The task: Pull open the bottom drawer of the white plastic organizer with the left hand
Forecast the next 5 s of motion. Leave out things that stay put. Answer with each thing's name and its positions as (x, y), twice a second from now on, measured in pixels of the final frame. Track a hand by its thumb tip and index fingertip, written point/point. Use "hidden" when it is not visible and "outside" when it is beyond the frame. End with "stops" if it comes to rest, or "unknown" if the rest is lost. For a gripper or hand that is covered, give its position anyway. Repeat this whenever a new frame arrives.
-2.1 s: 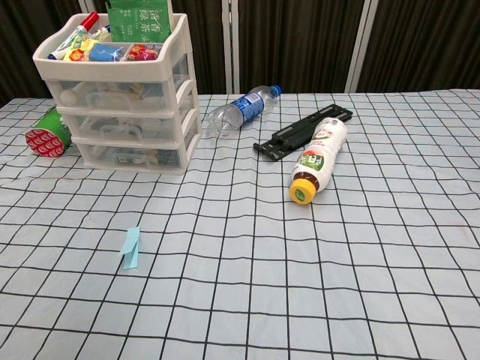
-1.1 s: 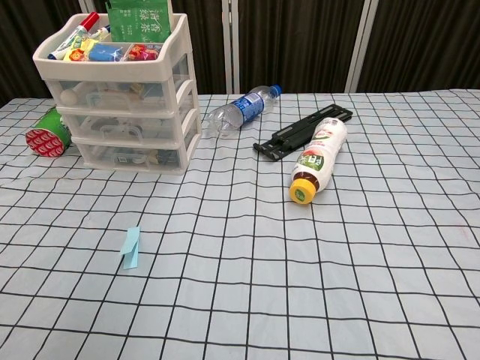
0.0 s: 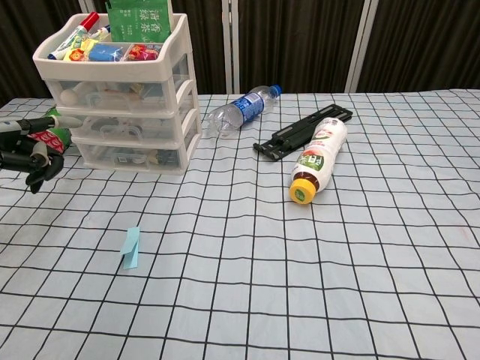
left robot hand: (41, 143)/(83, 123) (73, 156)/(109, 139) (88, 154)/(122, 137) (102, 154)/(133, 137) (107, 155)/(139, 137) (114, 156)/(145, 138) (113, 153)/(149, 139) (104, 162)/(145, 152) (101, 160)/(138, 143) (110, 158)/(148, 141) (108, 159)/(144, 142)

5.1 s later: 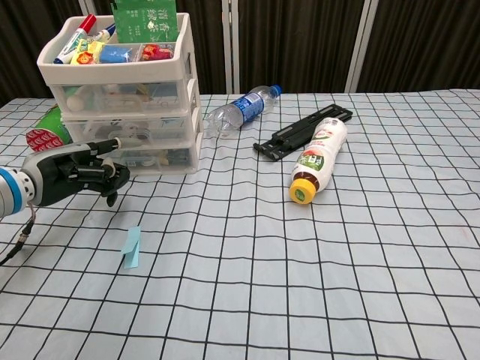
clear plastic drawer: (131, 124) (131, 124) (132, 125) (135, 127) (137, 129) (137, 129) (137, 129) (137, 129) (137, 132) (137, 141) (138, 146)
small white trinket with black loop: (130, 127) (130, 127) (130, 127) (134, 128) (135, 129) (135, 129) (135, 129) (135, 129) (135, 129) (135, 131) (135, 135)
left robot hand: (107, 159)/(143, 142) (113, 156)/(149, 142) (118, 157)/(154, 144) (123, 158)/(161, 150) (117, 165)/(162, 160) (94, 158)/(139, 144) (77, 139)/(122, 124) (62, 130)/(106, 123) (65, 135)/(104, 131) (65, 138)/(101, 147) (63, 141)/(102, 157)

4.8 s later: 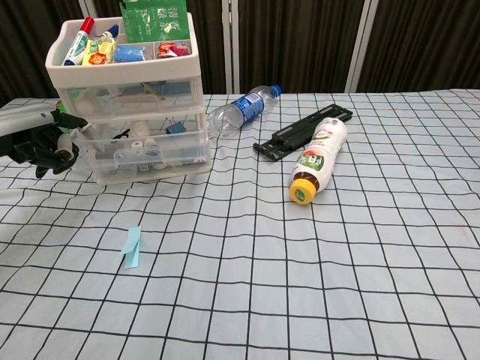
clear plastic drawer: (139, 142) (135, 152) (134, 156) (132, 164) (131, 169) (131, 172) stops
small white trinket with black loop: (137, 132) (133, 140) (131, 144) (129, 151) (129, 156) (128, 158) (127, 157) (125, 162) stops
left robot hand: (65, 134)/(103, 150) (59, 152)/(100, 166) (57, 159)/(101, 172) (54, 171)/(100, 186) (51, 176)/(99, 191) (48, 182)/(97, 196) (44, 178)/(95, 193) (39, 174)/(96, 180) (1, 105)/(67, 112) (44, 141)/(89, 84) (82, 139)/(102, 109)

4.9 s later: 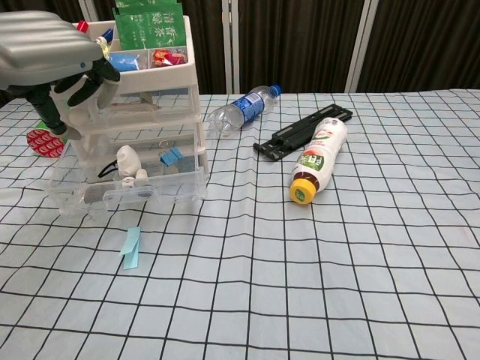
small white trinket with black loop: (125, 162) (125, 162) (125, 162) (125, 162) (125, 161) (125, 162) (127, 163) (125, 157) (103, 107) (28, 118) (8, 165)
left robot hand: (80, 137)/(101, 106) (90, 147)/(107, 121) (92, 158)/(128, 128) (95, 166)/(133, 139) (103, 168)/(134, 146) (111, 169)/(135, 152) (121, 163)/(132, 157) (120, 157)/(130, 152) (91, 108)/(103, 101) (19, 118)/(28, 109) (0, 158)/(3, 136)

